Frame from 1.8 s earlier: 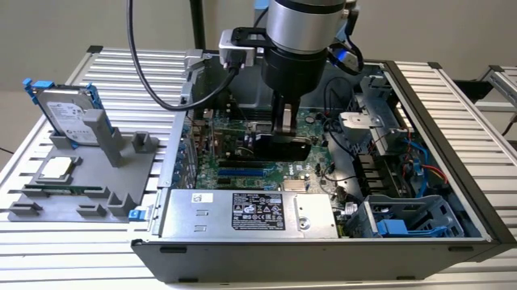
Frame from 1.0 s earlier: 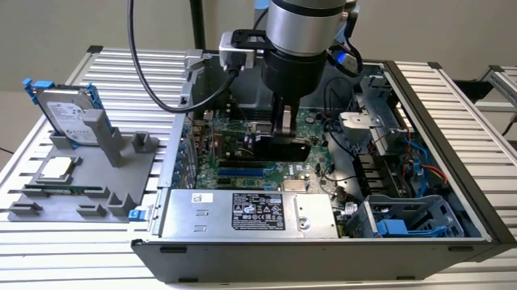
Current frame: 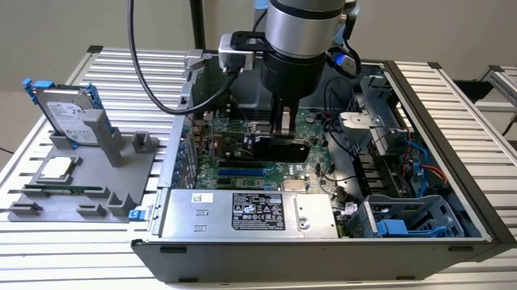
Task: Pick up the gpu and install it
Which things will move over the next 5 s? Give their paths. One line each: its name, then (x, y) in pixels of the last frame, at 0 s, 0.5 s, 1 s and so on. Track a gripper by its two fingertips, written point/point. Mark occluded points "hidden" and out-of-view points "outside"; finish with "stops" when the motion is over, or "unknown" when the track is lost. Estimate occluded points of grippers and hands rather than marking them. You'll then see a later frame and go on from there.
black graphics card: (266, 147) (265, 148) (264, 149) (263, 150) (263, 151) (262, 152) (260, 153) (257, 154) (254, 155) (252, 156) (250, 157)
gripper: (275, 144)/(275, 144) (274, 146)/(274, 146) (273, 146)/(273, 146) (273, 147)/(273, 147) (272, 148)/(272, 148) (271, 149)/(271, 149) (270, 150)/(270, 150) (267, 151)/(267, 151) (263, 153)/(263, 153) (260, 154)/(260, 154) (259, 155)/(259, 155)

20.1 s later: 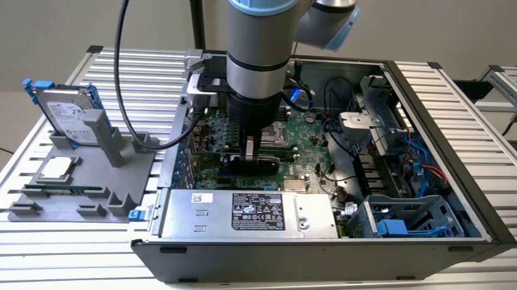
gripper: (246, 163)/(246, 163) (247, 163)/(247, 163) (248, 163)/(248, 163) (248, 161)/(248, 161) (247, 161)/(247, 161) (246, 163)/(246, 163) (246, 164)/(246, 164) (247, 151)/(246, 174) (248, 142)/(246, 180) (248, 135)/(246, 173) (249, 129)/(247, 167)

